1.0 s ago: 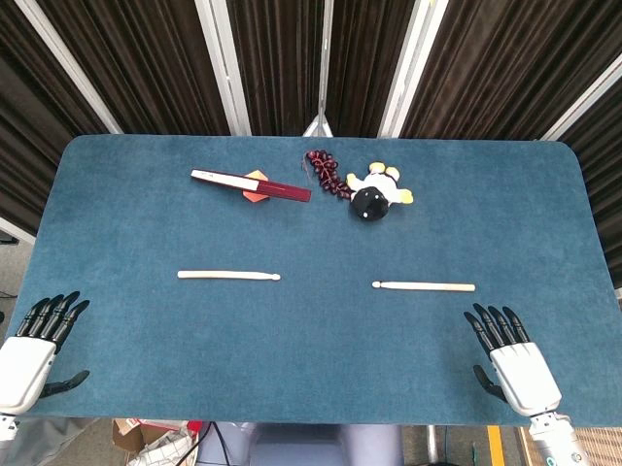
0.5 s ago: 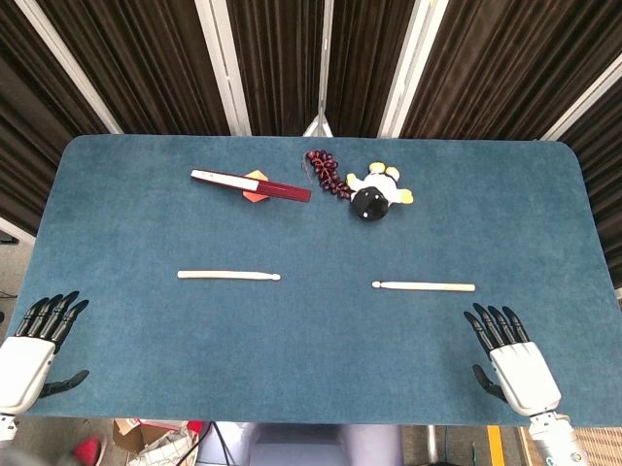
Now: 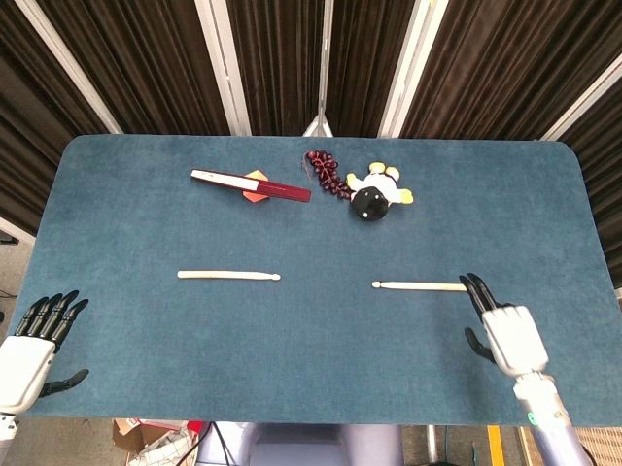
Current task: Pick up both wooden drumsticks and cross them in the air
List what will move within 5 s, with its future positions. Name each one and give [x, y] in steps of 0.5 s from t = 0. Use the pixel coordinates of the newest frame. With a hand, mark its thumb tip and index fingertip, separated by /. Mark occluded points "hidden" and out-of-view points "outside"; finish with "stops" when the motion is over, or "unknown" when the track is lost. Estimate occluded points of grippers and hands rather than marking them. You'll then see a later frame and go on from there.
wooden drumstick: [424, 286] [424, 286] [424, 286] [424, 286] [424, 287] [420, 278] [414, 271] [416, 268] stops
left robot hand: [87, 371]/[87, 300] [88, 369]/[88, 299] [88, 368]/[88, 298] [89, 368]/[89, 297] [89, 367]/[89, 297] [93, 362]/[92, 291] [119, 313]/[127, 257] [166, 284]/[174, 252] [195, 281]/[202, 260] [207, 281]/[213, 264] [219, 273]/[222, 261]
right robot hand: [466, 328]/[461, 277] [446, 302]/[441, 273] [437, 292]/[433, 271] [444, 292]/[440, 275] [449, 293]/[447, 278] [444, 288]/[444, 275] [437, 283]/[438, 271] [437, 280]/[439, 269] stops

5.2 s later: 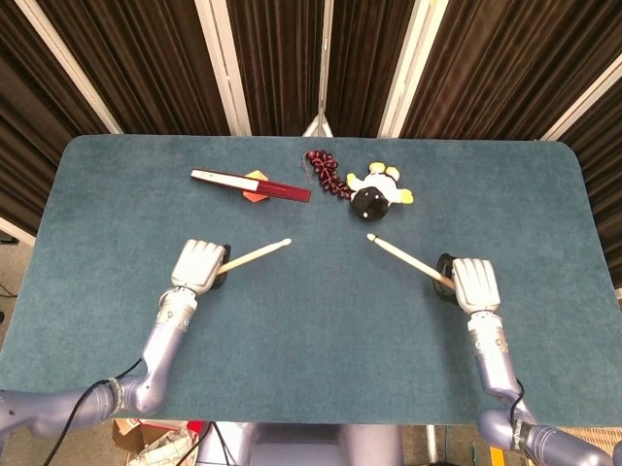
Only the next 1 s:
wooden drumstick: [240, 261] [277, 250] [309, 251]
wooden drumstick: [419, 265] [403, 252] [374, 247]
left robot hand: [224, 268]/[226, 258] [256, 258]/[258, 245] [285, 256]/[288, 243]
right robot hand: [436, 277]/[439, 266] [423, 268]/[427, 255] [395, 262]/[399, 249]

